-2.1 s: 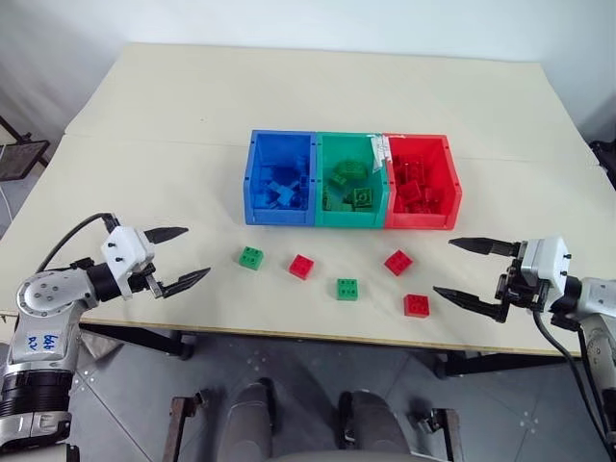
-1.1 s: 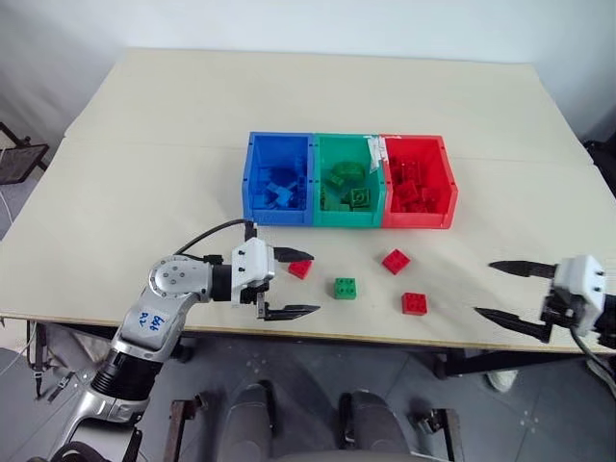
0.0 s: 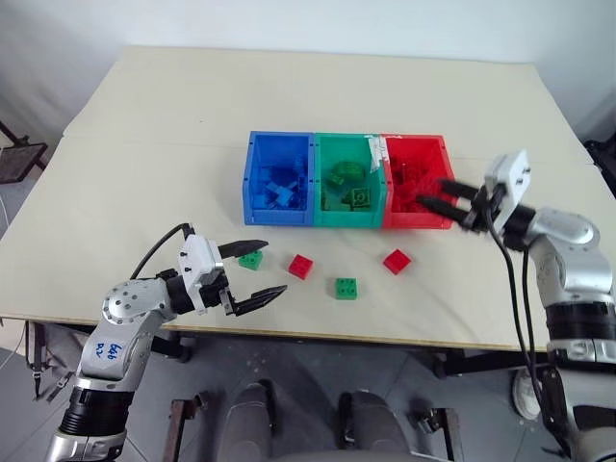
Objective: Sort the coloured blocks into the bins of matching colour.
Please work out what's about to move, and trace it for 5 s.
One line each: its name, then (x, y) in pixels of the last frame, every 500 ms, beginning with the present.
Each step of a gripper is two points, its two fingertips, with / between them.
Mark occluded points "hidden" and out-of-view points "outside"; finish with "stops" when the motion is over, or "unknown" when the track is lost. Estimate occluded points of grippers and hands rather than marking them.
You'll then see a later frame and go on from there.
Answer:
red block: (428, 190) (419, 186) (414, 204) (410, 203) (410, 203) (410, 203) (410, 203) (410, 203) (408, 203) (404, 202) hidden
red block: (398, 262) (398, 262) (398, 262) (397, 261) (397, 256) (402, 227) (408, 188) (406, 190) (404, 189) (401, 189) hidden
green block: (346, 289) (346, 289) (346, 289) (346, 289) (346, 289) (344, 289) (344, 289) (344, 289) (344, 289) (341, 289) (335, 254)
left gripper: (269, 243)/(288, 286) (264, 239)/(284, 280) (288, 247)/(296, 295) (264, 253)/(278, 300) (244, 257)/(262, 303) (251, 243)/(271, 285) (253, 239)/(273, 280) (223, 244)/(244, 283) (220, 253)/(237, 296) (242, 255)/(257, 301) (245, 254)/(262, 300)
right gripper: (438, 182)/(416, 198) (448, 186)/(425, 207) (509, 273)/(486, 312) (458, 266)/(435, 298) (400, 246)/(377, 268) (416, 215)/(392, 224) (446, 165)/(419, 181) (447, 227)/(428, 269) (412, 266)/(406, 310) (337, 272)/(335, 304) (338, 229)/(326, 252)

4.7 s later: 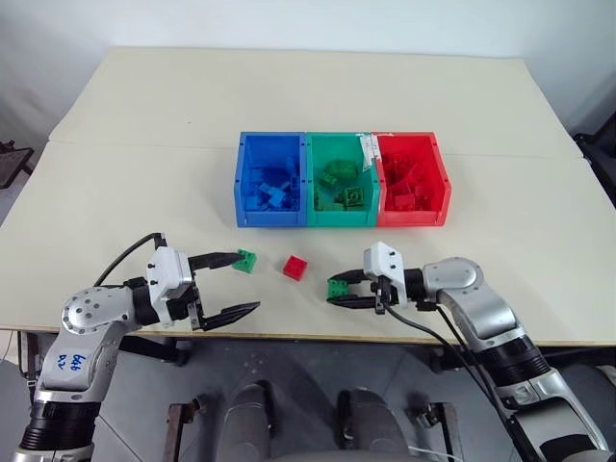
red block: (404, 202) hidden hidden (404, 201) (411, 203) (416, 205) (421, 206) (418, 205) (411, 204) stops
red block: (401, 189) hidden hidden (400, 188) (407, 190) (412, 191) (418, 192) hidden hidden hidden hidden
red block: (295, 268) (293, 268) (292, 269) (295, 268) (305, 261) (336, 229) (366, 197) (399, 176) (405, 189) (407, 194) (407, 194)
green block: (338, 289) (332, 232) (328, 195) (331, 192) (337, 193) hidden hidden hidden (338, 193) stops
green block: (244, 261) (241, 262) (240, 263) (243, 262) (249, 260) (254, 258) (258, 256) (256, 257) (250, 259) stops
left gripper: (244, 256)/(261, 302) (245, 253)/(262, 298) (230, 252)/(248, 295) (227, 250)/(240, 293) (287, 235)/(288, 282) (324, 209)/(329, 246) (361, 184)/(369, 210) (367, 152)/(379, 181) (329, 146)/(343, 183) (238, 202)/(255, 242) (197, 249)/(216, 282)
right gripper: (328, 279)/(326, 300) (344, 196)/(325, 220) (378, 181)/(356, 214) (422, 247)/(416, 293) (443, 269)/(438, 315) (466, 250)/(447, 291) (489, 231)/(456, 267) (491, 229)/(455, 262) (460, 237)/(430, 276) (423, 248)/(408, 295) (405, 256)/(401, 309)

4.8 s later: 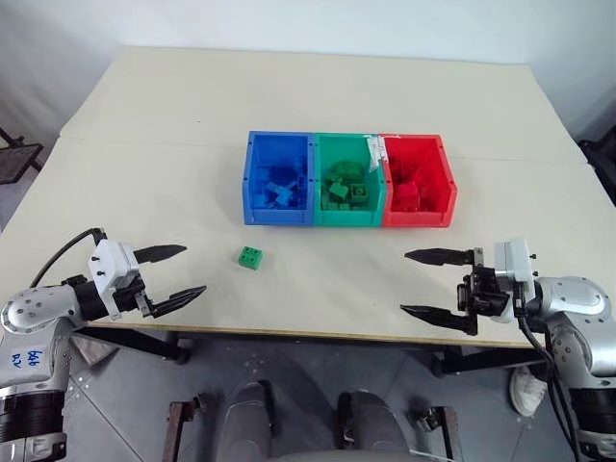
green block: (250, 258) (250, 257) (250, 256) (259, 255) (263, 256) (264, 257) (259, 259) (259, 263) (275, 253) (331, 197) (351, 192)
left gripper: (187, 247)/(207, 286) (214, 251)/(230, 277) (241, 255)/(252, 268) (248, 254)/(266, 265) (251, 249)/(283, 266) (252, 245)/(290, 261) (248, 252)/(274, 264) (249, 258)/(269, 273) (266, 249)/(280, 266) (322, 186)/(333, 210) (328, 168)/(340, 200)
right gripper: (404, 254)/(400, 307) (407, 260)/(401, 311) (410, 266)/(402, 316) (408, 264)/(401, 315) (408, 266)/(401, 317) (408, 268)/(401, 318) (405, 270)/(395, 320) (403, 272)/(392, 321) (415, 269)/(399, 315) (467, 253)/(433, 292) (480, 250)/(439, 287)

